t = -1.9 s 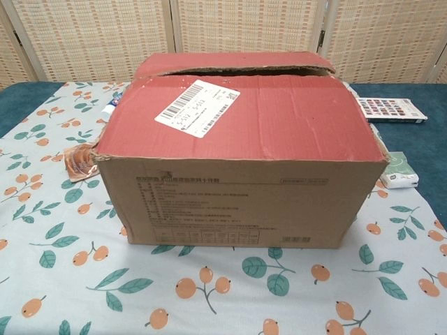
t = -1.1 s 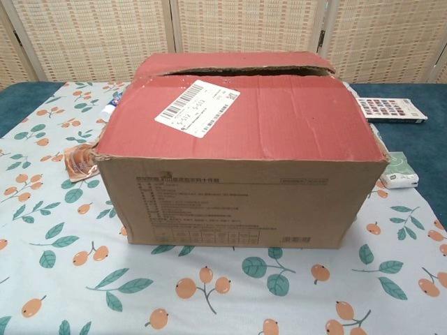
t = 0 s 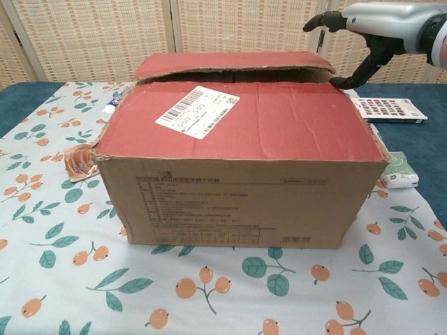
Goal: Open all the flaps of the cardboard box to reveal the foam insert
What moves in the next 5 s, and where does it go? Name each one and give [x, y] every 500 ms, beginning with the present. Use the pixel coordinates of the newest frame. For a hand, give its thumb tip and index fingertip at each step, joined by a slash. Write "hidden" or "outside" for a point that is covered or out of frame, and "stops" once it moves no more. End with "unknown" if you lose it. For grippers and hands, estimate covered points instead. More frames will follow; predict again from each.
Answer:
right robot hand: [330, 81]/[304, 29] [316, 64]/[293, 14] [316, 18]/[296, 4] outside outside [351, 11]/[332, 0] [348, 8]/[326, 0] [344, 27]/[316, 17] [334, 42]/[304, 32] [327, 50]/[293, 41] [333, 17]/[299, 14]

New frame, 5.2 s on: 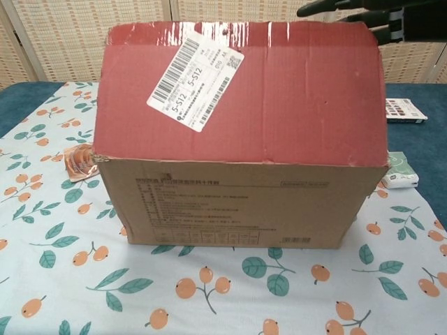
cardboard box with red flaps: [240, 149] [240, 149] [236, 174] stops
right robot hand: [337, 0]/[303, 0] outside [444, 107]/[406, 101] [405, 61]/[374, 53] [282, 59]/[295, 55] [236, 76]/[263, 63] [223, 84]/[256, 63] [218, 90]/[245, 72] [210, 98]/[227, 88] [213, 96]/[236, 86] [221, 85]/[250, 74]

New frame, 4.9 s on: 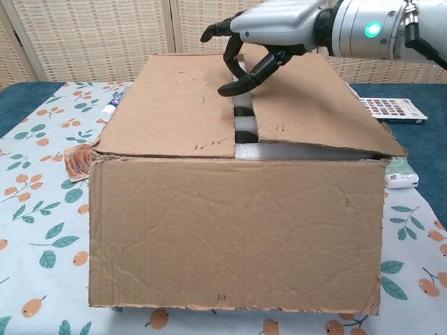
left robot hand: outside outside outside outside outside [15, 35]/[36, 71] [97, 28]/[133, 74] [197, 48]/[215, 94] [239, 56]/[246, 98] [246, 66]/[245, 106] [243, 73]/[240, 111]
right robot hand: [219, 91]/[248, 80] [240, 52]/[268, 41] [261, 20]/[290, 10] outside outside outside outside outside outside outside outside

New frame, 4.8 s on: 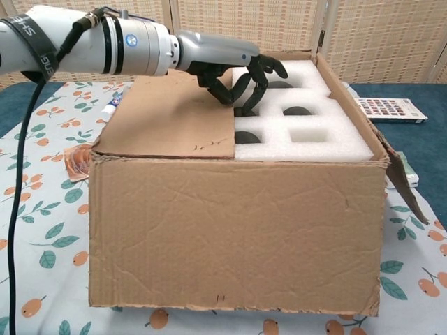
left robot hand: [247, 74]/[243, 113] [237, 72]/[234, 107] [225, 66]/[225, 98] [226, 45]/[223, 83] [210, 20]/[209, 58] [186, 0]/[187, 32] outside outside outside outside outside

